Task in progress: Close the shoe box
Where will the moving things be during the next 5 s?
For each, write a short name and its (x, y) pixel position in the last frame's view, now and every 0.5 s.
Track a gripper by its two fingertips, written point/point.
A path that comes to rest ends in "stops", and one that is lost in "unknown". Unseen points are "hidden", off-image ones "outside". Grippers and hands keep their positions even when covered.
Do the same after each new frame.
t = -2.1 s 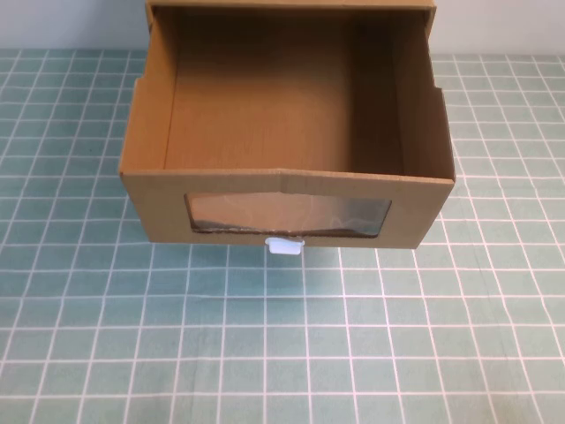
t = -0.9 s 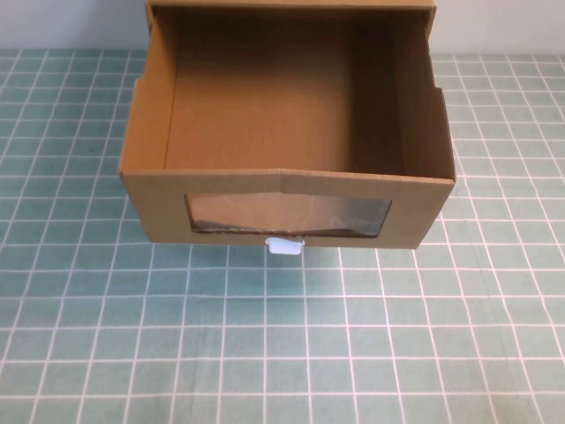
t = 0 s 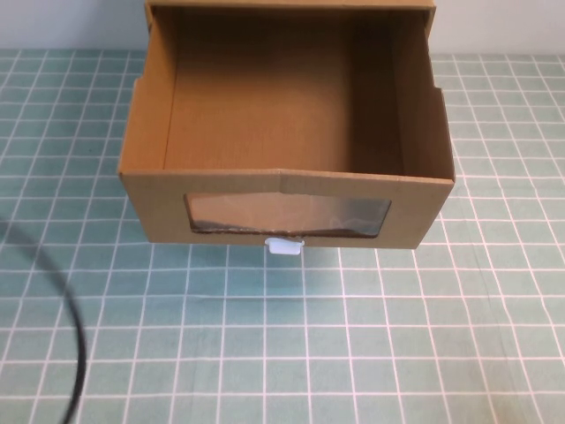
brown cardboard shoe box drawer: (287, 129) (287, 129) (287, 129) (288, 130) (290, 130) (290, 131) (292, 124) (294, 105) (293, 86) (292, 75) (291, 69)
left gripper: outside (46, 2)/(41, 0) outside outside outside outside outside outside (207, 1)/(200, 0) (192, 1)/(185, 0) (200, 1)/(193, 0)
right gripper: outside outside outside outside outside (487, 308)/(490, 291) (356, 213)/(355, 197) (297, 137)/(295, 121) (298, 77)/(297, 60) (296, 54)/(295, 37) (288, 50)/(287, 34)

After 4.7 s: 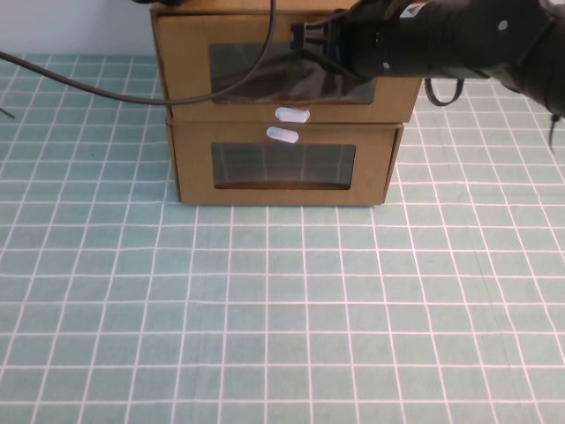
left gripper: (184, 1)/(177, 0) (211, 2)/(204, 0) outside outside outside (2, 358)/(1, 352) (4, 359)/(2, 352) (4, 359)/(2, 352) (4, 359)/(2, 352) (4, 359)/(2, 352) outside
right gripper: (292, 44)/(292, 28) (285, 54)/(284, 37) (362, 42)/(369, 18) outside outside outside (553, 399)/(559, 385) outside outside outside outside

